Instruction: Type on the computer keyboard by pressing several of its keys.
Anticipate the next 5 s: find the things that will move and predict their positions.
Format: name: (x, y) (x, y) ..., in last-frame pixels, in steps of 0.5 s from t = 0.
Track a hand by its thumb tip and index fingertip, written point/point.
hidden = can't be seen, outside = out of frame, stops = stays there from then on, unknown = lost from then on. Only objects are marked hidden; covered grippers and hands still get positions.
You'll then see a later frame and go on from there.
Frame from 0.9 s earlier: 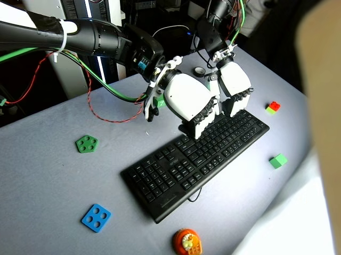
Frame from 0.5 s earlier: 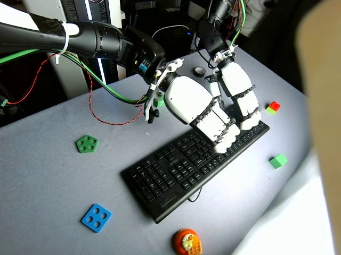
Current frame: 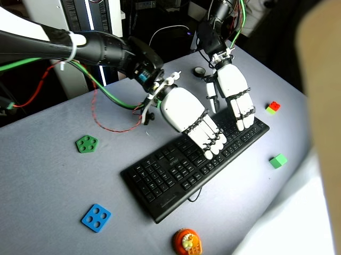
left white robot hand: (202, 125)/(224, 142) (204, 126)/(222, 142) (206, 128)/(221, 142) (208, 129)/(219, 142) (208, 129)/(221, 141) (208, 129)/(220, 142) (210, 132)/(230, 146) (212, 121)/(231, 139) (211, 115)/(231, 135) (210, 113)/(230, 133) (209, 112)/(227, 132)
right white robot hand: (215, 113)/(241, 130) (215, 113)/(239, 131) (215, 113)/(236, 131) (215, 113)/(234, 132) (216, 113)/(235, 132) (217, 113)/(234, 132) (222, 113)/(244, 130) (213, 116)/(237, 132) (206, 120)/(228, 137) (205, 122)/(228, 139) (212, 118)/(237, 135)

